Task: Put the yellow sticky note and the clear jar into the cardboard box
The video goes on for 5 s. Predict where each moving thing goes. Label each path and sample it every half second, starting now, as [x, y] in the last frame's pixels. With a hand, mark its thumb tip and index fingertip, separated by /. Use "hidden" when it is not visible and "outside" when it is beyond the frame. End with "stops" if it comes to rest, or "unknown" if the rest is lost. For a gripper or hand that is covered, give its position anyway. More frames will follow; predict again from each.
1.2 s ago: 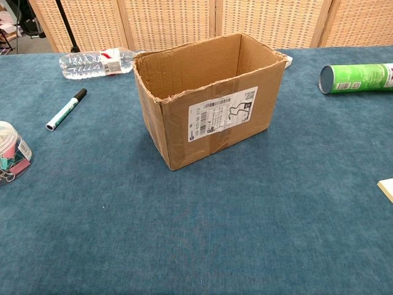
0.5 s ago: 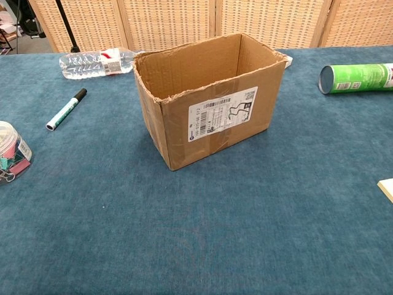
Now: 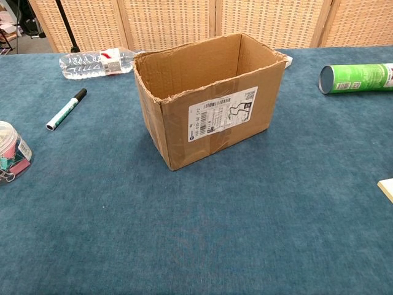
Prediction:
yellow sticky note pad: [392, 191] [392, 191] [392, 191] [391, 189] hidden [330, 7] [236, 22] [230, 61] hidden hidden hidden
right robot hand: outside outside outside outside outside outside [261, 27]/[236, 0] [264, 39]/[245, 0] [292, 8]/[279, 0] outside outside

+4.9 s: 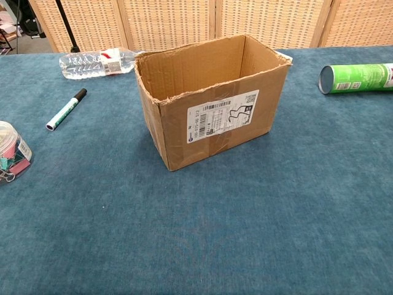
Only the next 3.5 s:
clear jar of binder clips: [5, 153] [5, 152] [6, 113] [9, 55] hidden [206, 33] [200, 49] hidden
left robot hand: outside [0, 169]/[15, 115] [0, 172]/[20, 130] outside outside [208, 60]/[237, 15] [195, 70]/[228, 20] [184, 56]/[221, 0]

